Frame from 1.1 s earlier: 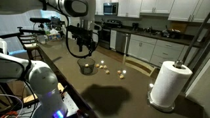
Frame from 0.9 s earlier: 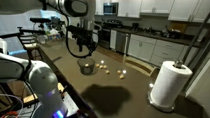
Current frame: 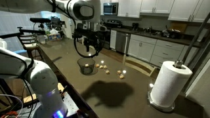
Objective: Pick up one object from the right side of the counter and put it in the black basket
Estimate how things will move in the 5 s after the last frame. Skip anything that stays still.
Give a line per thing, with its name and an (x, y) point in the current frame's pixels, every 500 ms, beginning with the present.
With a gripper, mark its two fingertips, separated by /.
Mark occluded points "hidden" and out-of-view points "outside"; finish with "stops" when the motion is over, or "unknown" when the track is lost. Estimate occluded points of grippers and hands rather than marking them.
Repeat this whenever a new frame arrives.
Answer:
gripper: (97, 56)/(89, 52) (107, 55)/(99, 52) (114, 58)/(106, 54) (116, 64)/(109, 60) (119, 69)/(112, 65) (119, 71)/(112, 67) (121, 73)/(114, 68) (126, 75)/(119, 71) (127, 79)/(121, 74) (125, 80)/(120, 76) (126, 80)/(120, 75)

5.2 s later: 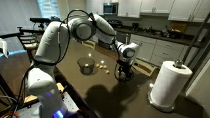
small beige ball: (122, 77) (122, 77) (121, 74) (118, 70) (110, 66) (103, 65) (98, 64) (95, 63) (91, 62) (87, 61) (85, 60)
gripper: (125, 81)/(120, 76) (125, 80)/(122, 78) (124, 78)/(122, 77) (118, 72)/(117, 71) (110, 68)/(109, 67) (103, 66)/(102, 66) (99, 65)/(97, 64) (96, 62)/(95, 62) (93, 63)/(91, 63) (88, 62)/(87, 62) (86, 61)/(85, 62)

